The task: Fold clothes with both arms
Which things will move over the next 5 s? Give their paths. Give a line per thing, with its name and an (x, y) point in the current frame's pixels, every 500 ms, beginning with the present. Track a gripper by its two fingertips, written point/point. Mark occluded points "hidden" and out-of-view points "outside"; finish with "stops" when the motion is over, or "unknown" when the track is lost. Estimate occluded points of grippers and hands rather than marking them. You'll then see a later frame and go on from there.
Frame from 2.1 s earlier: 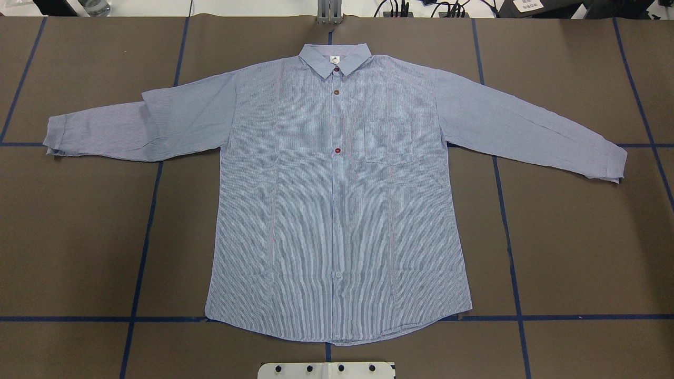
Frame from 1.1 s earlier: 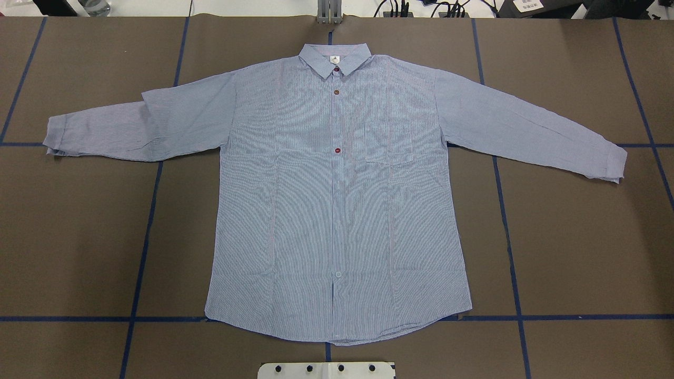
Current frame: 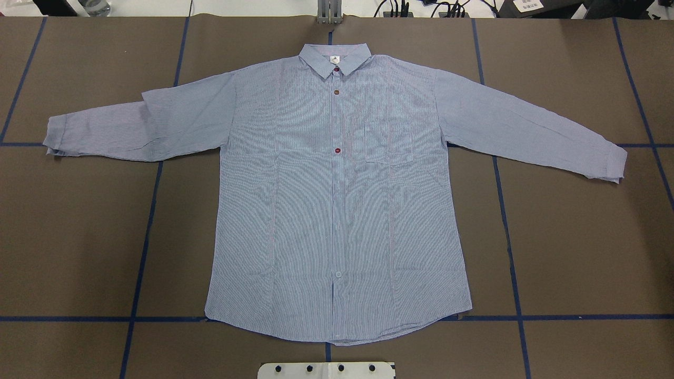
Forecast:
light blue striped shirt: (336, 193) (336, 193) (336, 193) (336, 193) (336, 193) (336, 193) (336, 193) (328, 193) (320, 193) (312, 193) (291, 193)
robot's right gripper: outside outside (649, 156)/outside (623, 159)/(649, 179) (612, 159)/(637, 178) (607, 165)/(632, 184) (607, 167)/(630, 185) (607, 169)/(623, 181) (603, 163)/(603, 164) (560, 129)/(561, 130) (463, 115)/(464, 116)

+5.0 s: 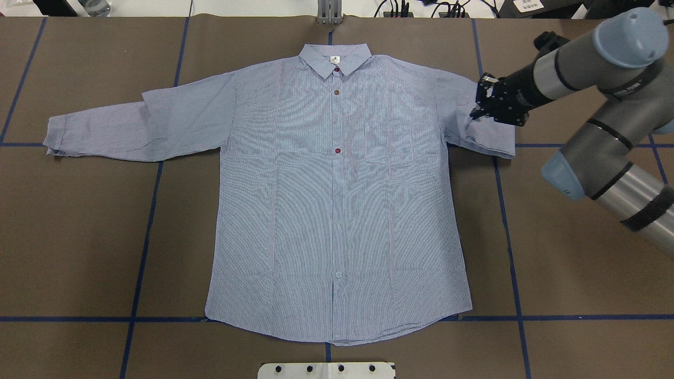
light blue striped shirt: (293, 193) (279, 193) (274, 193) stops
robot's left gripper: outside outside outside outside outside outside outside/(6, 125) (11, 119)/(43, 123) (22, 128)/(50, 129) (33, 137)/(57, 137) (35, 142)/(53, 142)
robot's right gripper: (473, 115)/(474, 115) (381, 114)/(382, 114) (324, 119)/(325, 119) (300, 132)/(301, 132) (292, 131)/(293, 131) (281, 123)/(288, 129) (269, 107)/(295, 132) (299, 113)/(327, 143) (309, 118)/(337, 147) (314, 119)/(342, 148) (318, 120)/(345, 149)

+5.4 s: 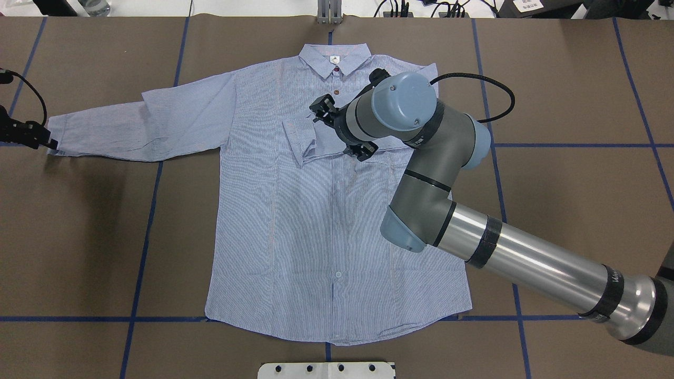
light blue striped shirt: (273, 194) (273, 194) (275, 194) (283, 194) (319, 195) (337, 195) stops
robot's left gripper: (38, 145)/(55, 146) (42, 147)/(55, 148) (56, 146)/(56, 146) (90, 120)/(90, 120) (215, 101)/(215, 101) (326, 120)/(326, 120) (367, 116)/(367, 116) (382, 138)/(383, 137) (382, 150)/(409, 120) (337, 167)/(367, 135) (291, 166)/(321, 140)
robot's right gripper: (318, 120)/(345, 149) (317, 120)/(345, 149) (318, 120)/(345, 148) (342, 107)/(369, 138) (413, 102)/(440, 131) (455, 110)/(484, 136) (466, 115)/(495, 140) (474, 116)/(503, 142) (481, 123)/(510, 149) (448, 160)/(476, 187) (444, 225)/(473, 251)

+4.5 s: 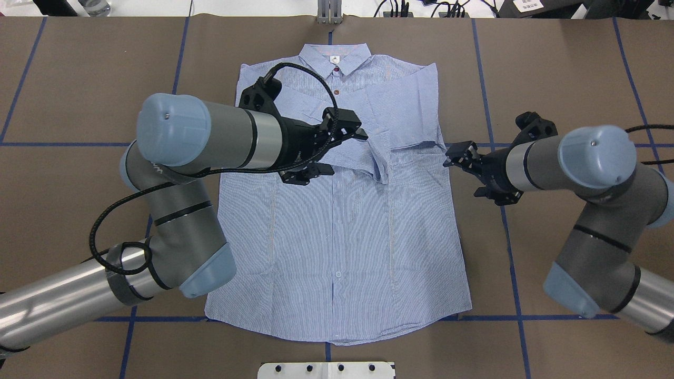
robot's left gripper: (333, 168)/(363, 137) (289, 165)/(319, 139) (268, 151)/(297, 128) (259, 153)/(288, 131) (257, 155)/(286, 133) (257, 155)/(286, 133) (255, 163)/(285, 142) (248, 233)/(281, 216) (213, 275)/(246, 261) (203, 309)/(236, 297) (205, 318)/(234, 308)
robot's right gripper: (447, 166)/(475, 192) (444, 229)/(473, 256) (450, 267)/(479, 297) (451, 282)/(479, 311) (453, 290)/(480, 316) (459, 296)/(471, 309) (468, 303)/(468, 303) (472, 302)/(472, 302) stops

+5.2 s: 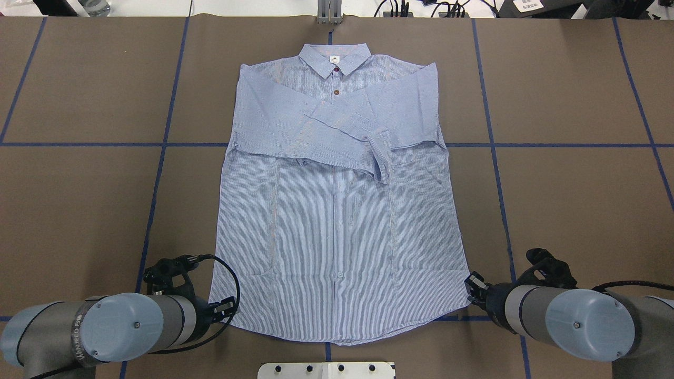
light blue striped shirt: (338, 195) (338, 195) (338, 195) (338, 195) (341, 193) (343, 172) (339, 141) (337, 127) (336, 122) (334, 118) (334, 116)
robot's left gripper: (205, 318)/(232, 309) (202, 317)/(225, 309) (210, 313)/(215, 311) (205, 307)/(206, 306) (204, 291)/(204, 291) (215, 213)/(216, 213) (207, 154)/(208, 154) (197, 116)/(198, 116) (206, 90)/(207, 90) (210, 68)/(211, 68) (217, 63)/(218, 63)
robot's right gripper: (472, 297)/(472, 297) (471, 296)/(472, 297) (471, 296)/(472, 297) (471, 294)/(472, 295) (483, 277)/(483, 277) (482, 236)/(483, 237) (473, 175)/(474, 176) (482, 133)/(482, 133) (469, 104)/(469, 104) (456, 73)/(457, 73) (449, 68)/(449, 69)

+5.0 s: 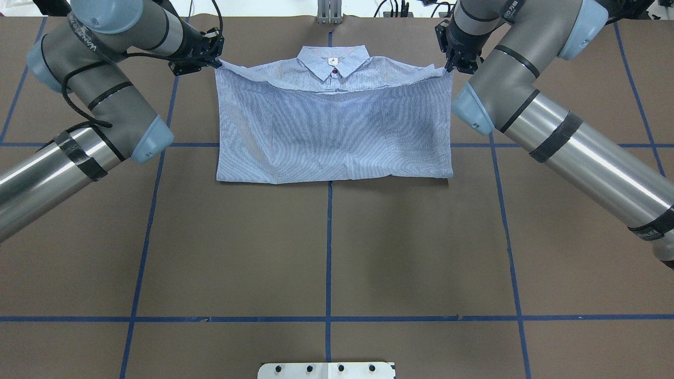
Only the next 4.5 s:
robot's left gripper: (217, 64)/(217, 63) (222, 61)/(223, 60) (227, 68)/(227, 68) (229, 69)/(230, 68) (225, 72)/(226, 71) (210, 73)/(229, 61) (196, 71)/(215, 60) (186, 77)/(205, 67) (183, 80)/(202, 70) (180, 82)/(199, 72)
robot's right gripper: (449, 68)/(449, 69) (448, 68)/(448, 69) (446, 72)/(446, 72) (444, 75)/(444, 76) (440, 75)/(441, 76) (427, 56)/(446, 77) (440, 77)/(464, 106) (454, 134)/(479, 165) (446, 161)/(468, 191) (436, 160)/(453, 186)

